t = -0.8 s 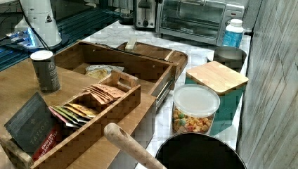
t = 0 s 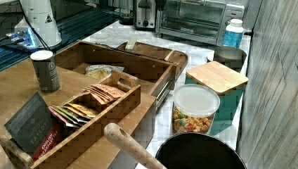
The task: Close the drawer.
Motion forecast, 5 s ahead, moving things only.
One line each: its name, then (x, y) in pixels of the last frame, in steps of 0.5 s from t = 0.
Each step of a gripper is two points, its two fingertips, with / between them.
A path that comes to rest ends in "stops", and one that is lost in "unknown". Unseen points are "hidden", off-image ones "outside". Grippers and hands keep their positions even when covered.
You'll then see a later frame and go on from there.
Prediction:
wooden drawer with black handle: (116, 71) (116, 71) (116, 71) (116, 71) (116, 71) (116, 72) (115, 73) (114, 74) (105, 81) (96, 88) hidden
black robot gripper: (159, 11)/(162, 11) (159, 21)/(162, 21) (158, 31)/(162, 32) (155, 41)/(159, 42) (150, 50)/(153, 51) (144, 57)/(148, 58) (139, 57)/(142, 58) (133, 57)/(137, 58) (125, 64)/(129, 65) (116, 73)/(120, 74) (106, 79)/(110, 80)

